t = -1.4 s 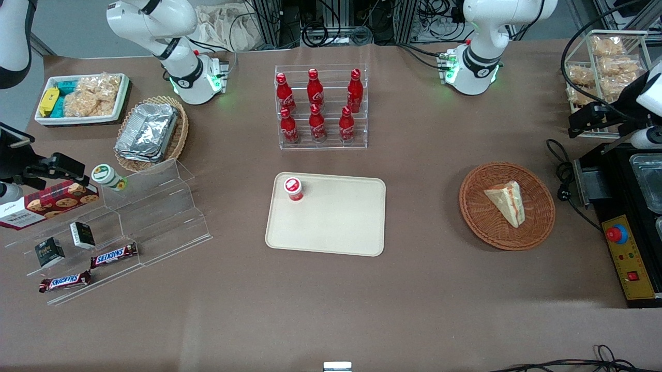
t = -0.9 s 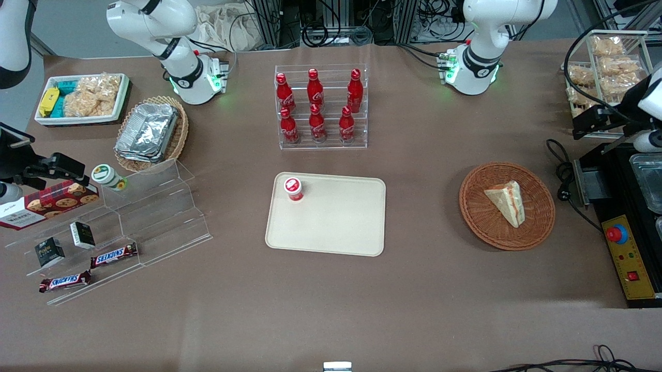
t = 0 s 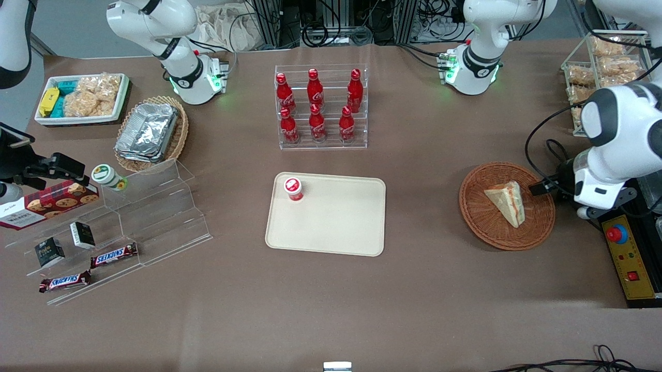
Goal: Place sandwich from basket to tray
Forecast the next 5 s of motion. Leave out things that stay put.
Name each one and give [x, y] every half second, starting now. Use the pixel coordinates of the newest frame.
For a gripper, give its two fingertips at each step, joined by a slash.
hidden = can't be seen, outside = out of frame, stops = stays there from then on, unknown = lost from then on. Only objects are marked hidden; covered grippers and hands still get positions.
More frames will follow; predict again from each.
wrapped triangular sandwich: [507, 202] [507, 202] [511, 200] [520, 198] [530, 191] [524, 142] [437, 129] [385, 183] hidden hidden hidden
gripper: [535, 194]/[562, 180] [515, 209]/[537, 193] [507, 212]/[527, 197] [511, 210]/[519, 203] [534, 200]/[540, 196] [529, 150]/[538, 146] [431, 122]/[441, 119] [378, 179]/[387, 177] [361, 210]/[368, 209] [363, 222]/[373, 220] [356, 230]/[383, 217]

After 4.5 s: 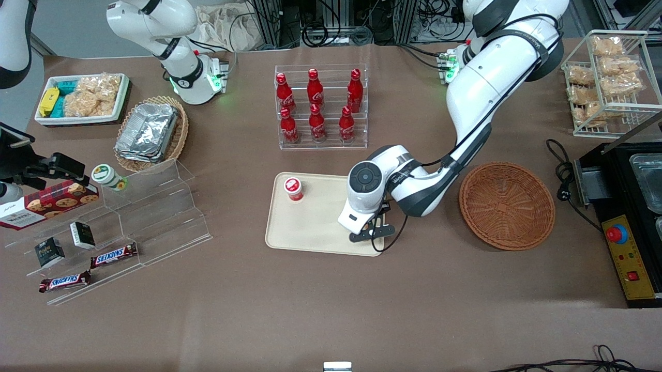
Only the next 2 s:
gripper: [362, 222]/[373, 220] [358, 230]/[386, 216] [417, 218]/[444, 195] [491, 190]/[525, 169] [555, 167]/[597, 156]

